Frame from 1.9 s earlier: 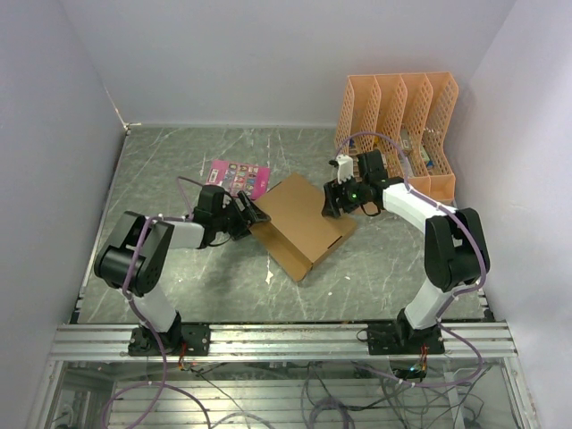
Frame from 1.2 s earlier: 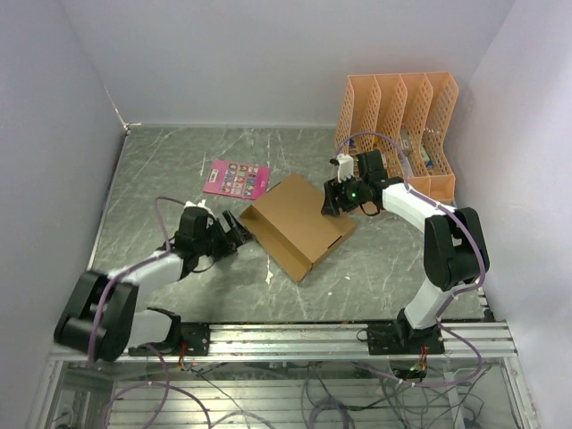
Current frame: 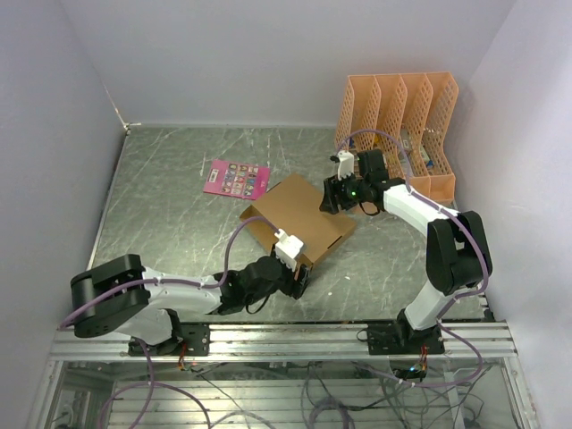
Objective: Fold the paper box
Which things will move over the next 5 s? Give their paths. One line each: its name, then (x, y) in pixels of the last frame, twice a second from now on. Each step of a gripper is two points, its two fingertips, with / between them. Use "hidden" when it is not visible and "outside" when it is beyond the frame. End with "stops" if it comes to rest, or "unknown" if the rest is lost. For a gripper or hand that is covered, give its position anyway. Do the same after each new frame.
robot's left gripper: (298, 263)/(314, 277) (298, 268)/(312, 278) (299, 267)/(309, 273) (304, 269)/(308, 271) (307, 269)/(307, 269) (307, 267)/(307, 267) (309, 266)/(309, 266) (313, 262)/(313, 262) (310, 261)/(314, 263) (300, 262)/(308, 265) (299, 275)/(306, 282)

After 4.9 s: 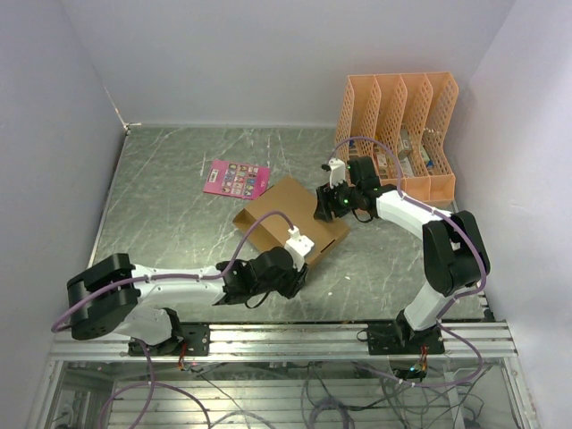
robot's left gripper: (299, 276)/(306, 282) (298, 275)/(303, 280) (292, 268)/(299, 274) (297, 277)/(298, 277) (298, 275)/(298, 275) (299, 269)/(299, 269) (290, 265)/(296, 269) (218, 215)/(238, 219) (210, 217)/(225, 223) (224, 227)/(231, 230) (229, 226)/(229, 226)
robot's right gripper: (314, 217)/(326, 210) (314, 217)/(326, 210) (314, 217)/(326, 210) (314, 217)/(325, 210) (313, 215)/(323, 209) (310, 214)/(319, 208) (307, 217)/(317, 211) stops

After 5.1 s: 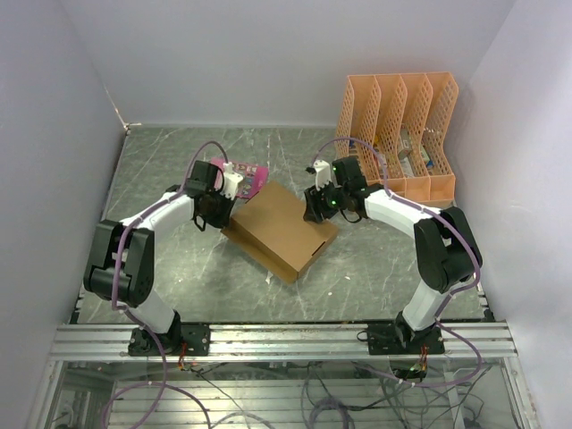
robot's left gripper: (229, 225)/(229, 225) (228, 221)/(229, 222) (210, 215)/(212, 216) (215, 252)/(215, 252) (232, 218)/(232, 218) (214, 230)/(214, 230) (244, 232)/(244, 232) (268, 275)/(268, 275) (258, 292)/(258, 292) (277, 271)/(277, 271) (261, 261)/(267, 262)
robot's right gripper: (304, 219)/(312, 212) (300, 220)/(309, 213) (296, 222)/(305, 214) (295, 221)/(304, 214) (295, 219)/(304, 213) (294, 221)/(303, 213) (296, 222)/(305, 212) (310, 226)/(321, 212) (312, 236)/(321, 225) (309, 233)/(316, 226) (309, 231)/(316, 225)

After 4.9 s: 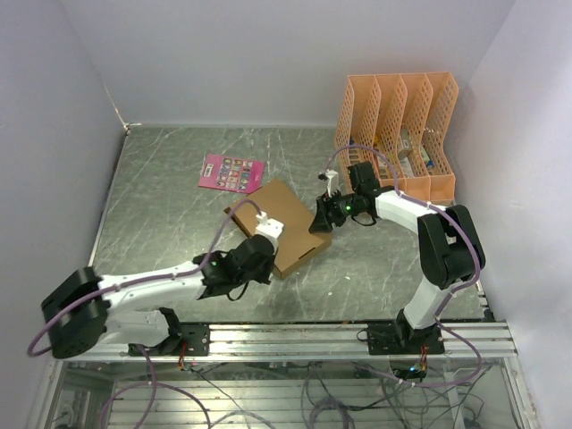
robot's left gripper: (272, 264)/(273, 264) (225, 230)/(225, 230) (213, 225)/(213, 225) (227, 218)/(227, 218) (228, 214)/(228, 214) (210, 210)/(219, 209) (229, 243)/(241, 236) (233, 238)/(248, 231) (236, 246)/(252, 235) (243, 246)/(255, 237) (250, 240)/(256, 236)
robot's right gripper: (309, 230)/(316, 224) (308, 231)/(317, 223) (287, 203)/(295, 197) (281, 206)/(287, 203) (281, 207)/(289, 203) (297, 210)/(303, 199) (303, 236)/(310, 228) (306, 233)/(310, 231) (314, 227)/(318, 226) (314, 229)/(322, 226) (311, 233)/(318, 229)

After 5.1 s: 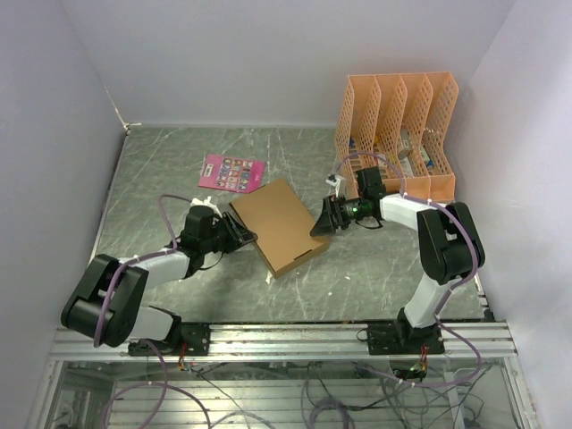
brown cardboard box: (279, 227) (283, 223) (289, 223) (290, 222) (288, 214) (283, 213) (299, 209) (300, 209) (299, 209) (284, 211) (260, 223)
robot's left gripper: (251, 239)/(256, 236) (256, 235)/(258, 233) (259, 232)/(261, 231) (260, 231)/(262, 230) (260, 230)/(263, 228) (255, 235)/(259, 233) (248, 233)/(253, 231) (262, 225)/(269, 221) (272, 219)/(278, 216) (262, 227)/(266, 224) (241, 236)/(246, 233)
robot's right gripper: (311, 233)/(318, 229) (304, 217)/(312, 210) (290, 218)/(298, 206) (305, 221)/(321, 214) (298, 210)/(313, 200) (258, 231)/(268, 214) (329, 169)/(344, 159) (318, 196)/(333, 189) (313, 203)/(325, 196) (290, 201)/(302, 187) (245, 266)/(248, 245)

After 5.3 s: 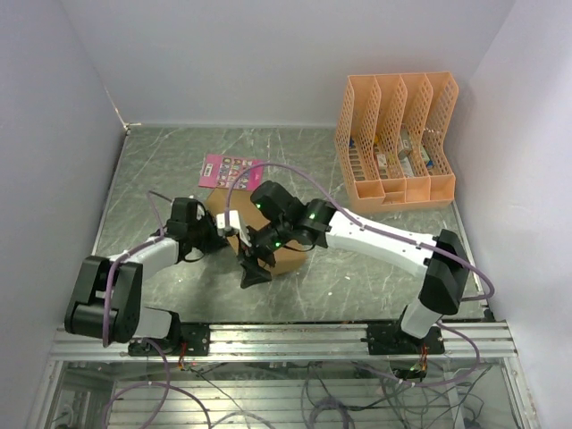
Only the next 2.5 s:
brown cardboard box: (255, 232) (249, 241) (246, 245) stops
robot's left gripper: (226, 243)/(233, 238) (184, 239)/(200, 225) (190, 202)/(212, 193) (194, 163)/(216, 158) (192, 144)/(213, 143) (196, 140)/(216, 138)
robot's right gripper: (242, 286)/(238, 264) (287, 253)/(287, 234) (312, 223)/(323, 196) (333, 180)/(352, 153) (369, 130)/(403, 109) (389, 118)/(426, 110)

